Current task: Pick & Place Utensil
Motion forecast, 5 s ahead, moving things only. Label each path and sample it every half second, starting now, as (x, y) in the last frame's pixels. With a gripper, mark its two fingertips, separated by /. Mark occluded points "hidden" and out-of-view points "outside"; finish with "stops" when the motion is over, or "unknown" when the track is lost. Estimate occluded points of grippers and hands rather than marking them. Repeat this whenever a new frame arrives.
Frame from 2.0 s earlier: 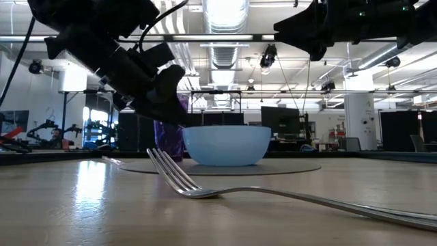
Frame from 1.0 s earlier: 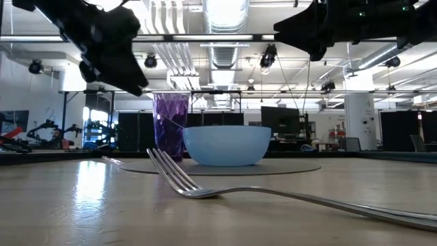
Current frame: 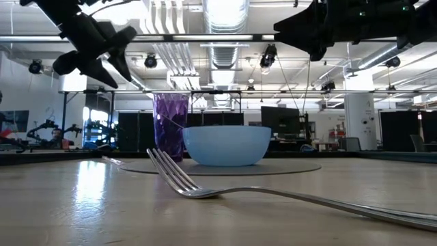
pale pink straw: (112, 161) (112, 161) (112, 161) (112, 161) (112, 161) (112, 161) (112, 161) (111, 161) (105, 161) (100, 161) (99, 155)
robot's left gripper: (117, 84)/(130, 79) (105, 88)/(120, 83) (103, 116)/(120, 114) (105, 124)/(122, 123) (99, 126)/(116, 125) (102, 143)/(118, 140) (100, 155)/(116, 153) (98, 161)/(114, 160) (96, 163)/(103, 163) (96, 164)/(96, 164) (103, 153)/(103, 153)
robot's right gripper: (273, 28)/(273, 37) (280, 19)/(279, 29) (286, 17)/(286, 27) (286, 23)/(286, 33) stops

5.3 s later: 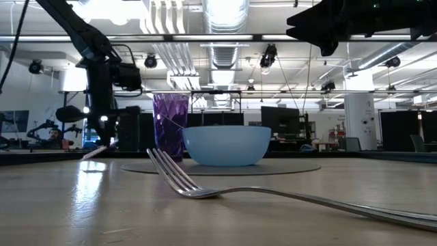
pale pink straw: (100, 150) (114, 119) (128, 87) (144, 61) (162, 53) (170, 61) (172, 74) (174, 88) (174, 97) (178, 102) (179, 104)
robot's left gripper: (107, 145)/(107, 145) (114, 123)/(114, 123) (129, 81)/(129, 81) (144, 50)/(144, 50) (165, 42)/(165, 42) (175, 53)/(175, 53) (177, 71)/(177, 71) (176, 81)/(176, 81) (176, 84)/(176, 84) (180, 93)/(180, 93) (180, 93)/(180, 93)

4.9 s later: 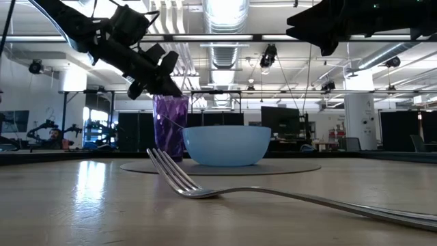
pale pink straw: (180, 102) (178, 112) stops
robot's left gripper: (180, 93)/(180, 93) (178, 94)/(182, 92) (174, 83)/(181, 80) (159, 52)/(163, 48) (153, 39)/(152, 33) (144, 45)/(139, 34) (123, 31)/(111, 15) (99, 42)/(79, 24) (86, 55)/(64, 31) (73, 61)/(47, 36) (78, 63)/(53, 45)
robot's right gripper: (286, 23)/(286, 32) (286, 23)/(286, 32) (287, 20)/(285, 30) outside/(287, 4) outside/(277, 2) outside/(255, 11) outside outside/(245, 2) (290, 22)/(283, 45) (265, 73)/(269, 92) (271, 139)/(274, 142)

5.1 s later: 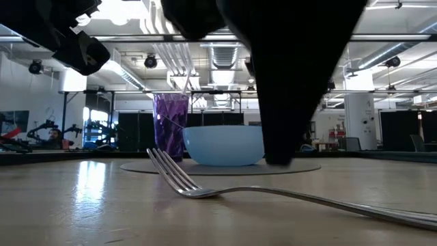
metal fork: (295, 195) (295, 195) (295, 191) (297, 189) (296, 189) (282, 146) (268, 103) (239, 32) (218, 31) (203, 36) (190, 38)
robot's left gripper: (82, 64)/(58, 47) (86, 61)/(64, 47) (86, 66)/(64, 53) (86, 66)/(64, 53) (84, 67)/(63, 54) (81, 70)/(60, 56) (84, 66)/(64, 50) (96, 51)/(80, 30) (108, 15)/outside (122, 12)/outside (149, 20)/outside
robot's right gripper: (274, 157)/(277, 156) (283, 209)/(288, 195) (290, 214)/(294, 206) (298, 213)/(299, 212) (288, 199)/(288, 199) (279, 183)/(279, 183) (261, 112)/(261, 112) (240, 44)/(240, 44) (227, 41)/(227, 42) (216, 53)/(215, 53) (208, 51)/(208, 51)

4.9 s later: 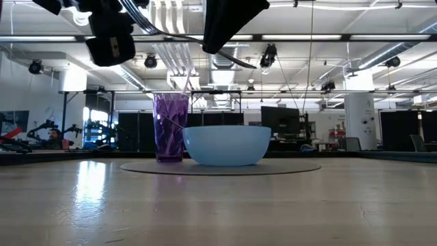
metal fork: (191, 40) (185, 30) (180, 11) (180, 9) (180, 12) (178, 21) (175, 30) (184, 27) (193, 10) (191, 1) hidden
robot's left gripper: (143, 18)/outside (164, 30)/outside (165, 36)/outside (168, 17)/outside (166, 11)/(166, 11) (166, 17)/(166, 17) (170, 36)/(170, 36) (189, 43)/(189, 43) (201, 21)/(201, 20) outside outside
robot's right gripper: (210, 53)/(210, 53) (205, 46)/(204, 46) (194, 19)/(194, 19) (191, 13)/(191, 13) (196, 24)/(195, 23) (199, 26)/(189, 19) outside outside (289, 12)/(285, 16) (274, 16)/(273, 24) outside

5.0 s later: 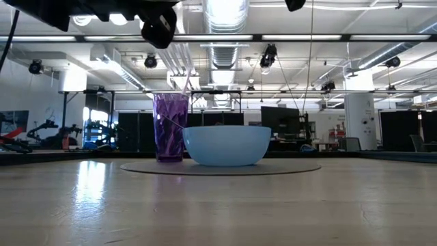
metal fork: hidden hidden hidden hidden hidden hidden (199, 6) (220, 27) (241, 49) (246, 75) (256, 96)
robot's left gripper: outside outside outside outside outside outside (196, 9)/outside (178, 3)/outside outside (153, 11)/outside (153, 11)/outside
robot's right gripper: outside outside outside outside outside outside outside outside (233, 21)/(233, 21) (243, 54)/(243, 55) (258, 77)/(258, 77)

